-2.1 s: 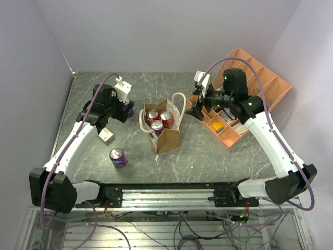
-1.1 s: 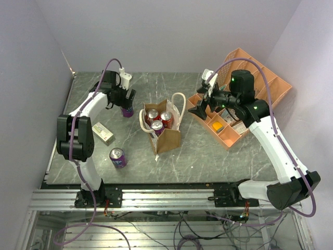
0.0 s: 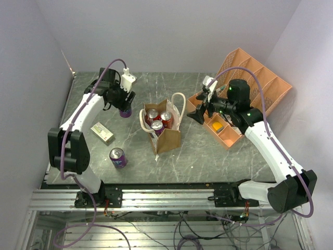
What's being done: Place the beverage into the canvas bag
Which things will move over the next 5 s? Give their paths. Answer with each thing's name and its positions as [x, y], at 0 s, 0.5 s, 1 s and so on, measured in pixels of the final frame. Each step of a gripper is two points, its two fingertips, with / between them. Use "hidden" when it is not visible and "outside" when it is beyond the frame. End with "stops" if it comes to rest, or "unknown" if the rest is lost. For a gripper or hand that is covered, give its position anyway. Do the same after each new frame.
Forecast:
purple soda can: [125, 108] [130, 88] [153, 94] [159, 107] [162, 113] [165, 119] [169, 124] [170, 125] [170, 127] [170, 131] [170, 132]
robot's left gripper: [121, 101]/[131, 108] [122, 77]/[134, 86] [149, 90]/[158, 100] [152, 99]/[160, 107] [156, 104]/[164, 113] [163, 111]/[169, 121] [167, 115]/[172, 125] [170, 117]/[173, 129] [170, 121]/[171, 133] [170, 125]/[170, 137] [172, 127]/[171, 139]
robot's right gripper: [187, 114]/[196, 98] [184, 123]/[188, 107] [174, 132]/[175, 119] [171, 134]/[172, 124] [172, 139]/[171, 134] [174, 139]/[173, 136] [176, 138]/[175, 137] [176, 138]/[176, 136] [181, 137]/[180, 131] [187, 132]/[186, 125] [189, 131]/[188, 123]

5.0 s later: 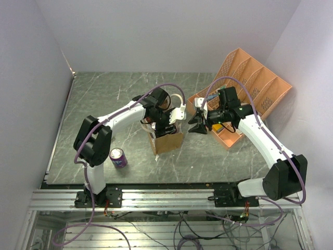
robot's left gripper: [172, 127]/[171, 138] [172, 128]/[170, 139] [171, 127]/[170, 139] [171, 125]/[170, 138] [172, 117]/[171, 133] [171, 111]/[170, 128] [152, 93]/[159, 113] [116, 99]/[130, 116] [108, 133]/[118, 149] [112, 146]/[118, 163] [114, 147]/[119, 164]
robot's right gripper: [189, 131]/[188, 124] [189, 130]/[189, 123] [190, 130]/[190, 122] [189, 130]/[189, 122] [190, 129]/[190, 121] [191, 127]/[192, 117] [197, 120]/[204, 105] [201, 114]/[210, 102] stops

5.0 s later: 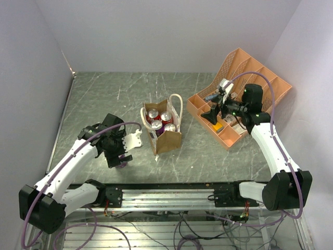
purple soda can: [118, 158] [118, 158] [119, 158] [119, 158] [123, 147] [127, 133] [143, 111] [160, 105] [161, 114] [161, 125] [162, 130]
robot's left gripper: [115, 147]/[119, 164] [116, 149]/[119, 165] [117, 149]/[120, 163] [117, 150]/[120, 165] [117, 147]/[119, 161] [120, 122]/[125, 138] [139, 89]/[146, 104] [155, 95]/[160, 110] [158, 108]/[161, 122] [159, 115]/[161, 130] [159, 122]/[159, 137]
robot's right gripper: [201, 114]/[211, 100] [200, 116]/[209, 102] [200, 117]/[209, 102] [200, 118]/[208, 103] [200, 118]/[208, 103] [200, 118]/[208, 103] [200, 119]/[208, 104] stops

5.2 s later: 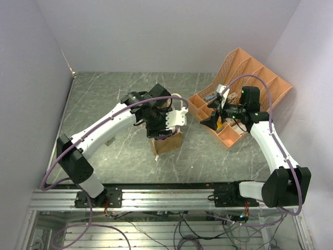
robot's left gripper: [159, 124]/[159, 138] [161, 124]/[159, 138] [161, 126]/[160, 139] [162, 128]/[162, 140] [160, 130]/[162, 142] stops

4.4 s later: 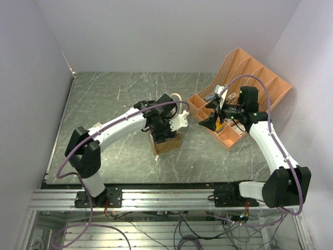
robot's left gripper: [160, 130]/[162, 143] [160, 130]/[162, 144] [159, 130]/[162, 144] [159, 130]/[161, 145] [158, 129]/[160, 144] [158, 125]/[159, 141] [156, 113]/[161, 129] [130, 90]/[143, 103] [101, 90]/[119, 96] [84, 96]/[105, 98] [80, 93]/[102, 95]
robot's right gripper: [199, 123]/[205, 106] [199, 123]/[205, 106] [199, 123]/[205, 106] [199, 123]/[205, 106] [199, 123]/[205, 106] [199, 122]/[205, 106] [199, 122]/[205, 106] [202, 116]/[213, 103] [208, 111]/[222, 100] [223, 92]/[243, 88] [232, 86]/[254, 82]

